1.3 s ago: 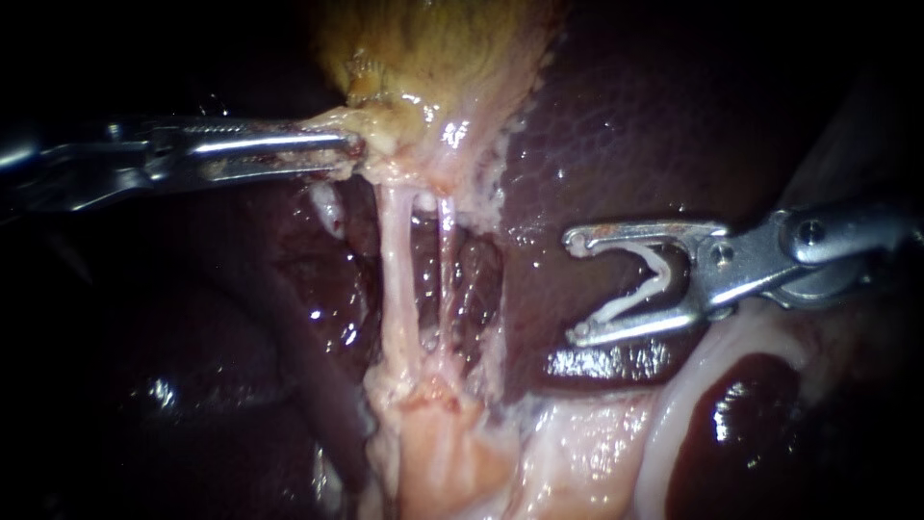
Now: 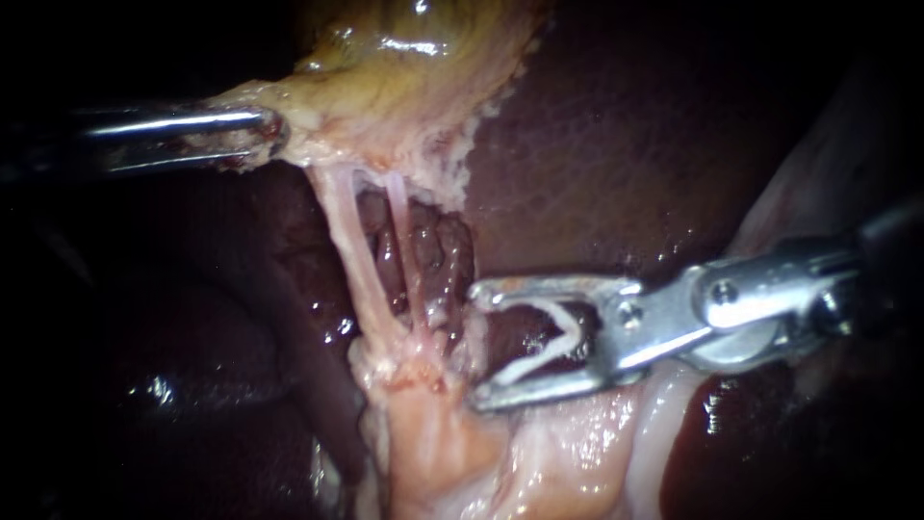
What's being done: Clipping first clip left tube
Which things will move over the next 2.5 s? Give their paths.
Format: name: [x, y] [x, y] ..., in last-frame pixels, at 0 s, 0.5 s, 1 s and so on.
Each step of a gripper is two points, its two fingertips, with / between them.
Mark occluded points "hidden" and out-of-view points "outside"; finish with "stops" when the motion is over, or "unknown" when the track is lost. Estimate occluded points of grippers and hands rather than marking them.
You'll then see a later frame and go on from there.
white surgical clip: [543, 338] [463, 351] [423, 335] [371, 354] [355, 374] [340, 393]
right gripper: [475, 293]/[471, 400] [403, 312]/[394, 413] [370, 296]/[361, 390] [316, 311]/[306, 406] [300, 343]/[291, 410] [283, 376]/[276, 415]

